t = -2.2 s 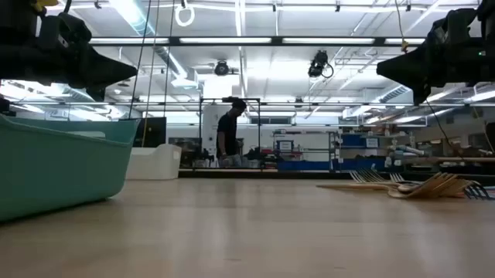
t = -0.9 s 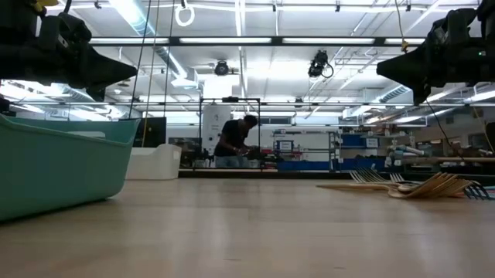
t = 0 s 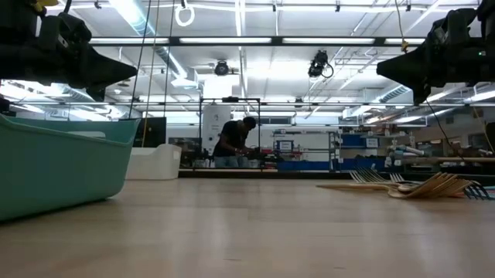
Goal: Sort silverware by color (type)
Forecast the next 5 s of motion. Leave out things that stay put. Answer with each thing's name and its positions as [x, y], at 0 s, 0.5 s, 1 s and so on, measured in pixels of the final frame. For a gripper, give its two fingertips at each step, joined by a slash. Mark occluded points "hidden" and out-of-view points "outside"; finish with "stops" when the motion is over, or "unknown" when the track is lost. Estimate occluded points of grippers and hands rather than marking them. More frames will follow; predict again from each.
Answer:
robot's left gripper: [135, 72]/[135, 72] [136, 61]/[135, 60] [130, 31]/[129, 30] [133, 29]/[133, 28] [136, 43]/[136, 41] [146, 57]/[147, 51] [148, 66]/[149, 59] stops
robot's right gripper: [376, 68]/[375, 72] [378, 51]/[377, 56] [381, 40]/[379, 47] [366, 70]/[367, 75] [351, 98]/[352, 101] [366, 117]/[362, 118] [438, 140]/[427, 140] [458, 165]/[437, 164] [468, 182]/[446, 181] [471, 194]/[451, 192] [461, 192]/[460, 192]

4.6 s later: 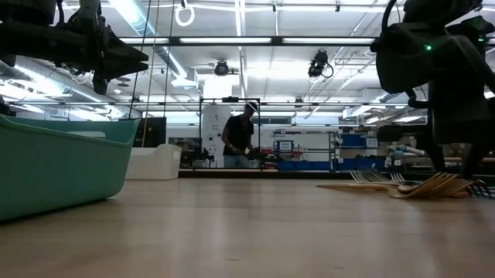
blue-gray fork: [457, 188] [452, 188] [425, 161] [381, 140] [337, 118] [295, 112] [248, 102] [201, 77] [166, 44] [146, 19] [138, 12]
robot's left gripper: [148, 67]/[148, 59] [148, 67]/[148, 59] [148, 69]/[148, 62] [148, 69]/[148, 62] [157, 77]/[157, 71] [163, 85]/[165, 75] [162, 78]/[163, 65] [162, 66]/[161, 51] [156, 58]/[153, 40] [143, 26]/[130, 7] [139, 30]/[116, 15]
robot's right gripper: [469, 194]/[453, 193] [460, 191]/[458, 191] [427, 162]/[426, 162] [373, 141]/[372, 141] [333, 121]/[333, 121] [300, 123]/[299, 123] [242, 111]/[241, 111] [190, 59]/[190, 59] [148, 14]/[148, 13] outside outside

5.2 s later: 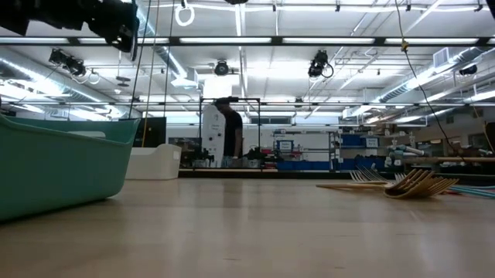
blue-gray fork: [135, 13] hidden hidden hidden hidden hidden [21, 19] hidden hidden hidden hidden
robot's left gripper: [134, 6]/outside [143, 5]/outside outside outside outside outside outside outside outside outside outside
robot's right gripper: outside outside outside outside outside outside [187, 10]/[185, 21] [196, 23]/[194, 33] [195, 27]/[195, 37] [194, 30]/[196, 38] [190, 24]/[193, 32]

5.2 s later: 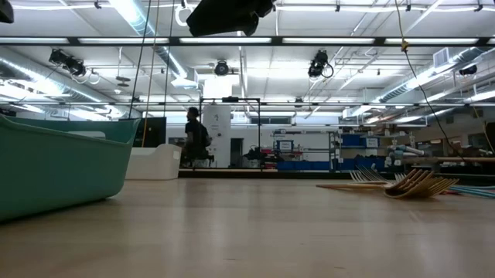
robot's left gripper: outside outside outside outside outside outside outside outside [8, 96]/[6, 96] [4, 109]/[1, 109] outside
robot's right gripper: [190, 23]/[192, 31] [188, 20]/[190, 28] [185, 14]/[187, 23] [183, 12]/[185, 21] [183, 12]/[185, 21] [183, 13]/[185, 21] [185, 18]/[187, 25] outside/[210, 7] outside outside outside

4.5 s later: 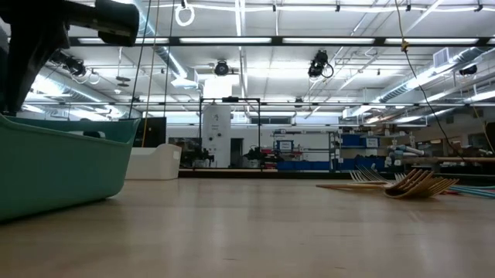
robot's left gripper: [4, 109]/[1, 109] outside [3, 157]/outside [52, 108]/[20, 105] [120, 77]/[95, 75] [176, 72]/[162, 68] [209, 52]/[205, 41] [231, 31]/[226, 21] [262, 35]/[253, 28] [259, 62]/[252, 56] [255, 65]/[250, 57]
robot's right gripper: outside outside outside outside [276, 59]/[274, 59] [349, 111]/[342, 110] [415, 121]/[402, 118] [414, 147]/[397, 143] [406, 168]/[393, 163] [383, 166]/[366, 162] [383, 176]/[367, 173]

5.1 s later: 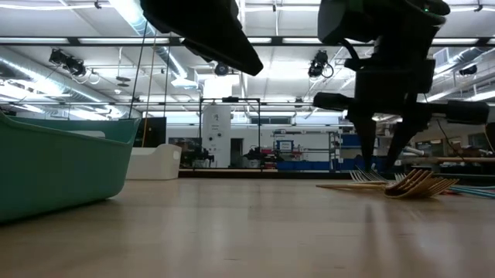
gold fork: [401, 184] [401, 184] [396, 183] [388, 182] [383, 182] [378, 173] [361, 141] [346, 110] [331, 82] [321, 54] [323, 21]
bunch of gold forks: [415, 187] [415, 187] [411, 187] [399, 187] [386, 187] [382, 186] stops
robot's left gripper: [254, 67]/[250, 58] [249, 72]/[244, 65] [244, 77]/[238, 70] [242, 75]/[236, 68] [242, 75]/[236, 67] [239, 75]/[233, 67] [214, 97]/[206, 93] [234, 80]/[223, 79] [237, 79]/[228, 82] [251, 81]/[246, 82] [294, 37]/[291, 32]
robot's right gripper: [386, 177]/[371, 173] [404, 183]/[389, 181] [398, 188]/[385, 187] [396, 197]/[390, 196] [390, 193]/[386, 193] [379, 177]/[376, 176] [361, 154]/[357, 153] [358, 128]/[354, 128] [329, 82]/[327, 83] [306, 42]/[304, 43] outside

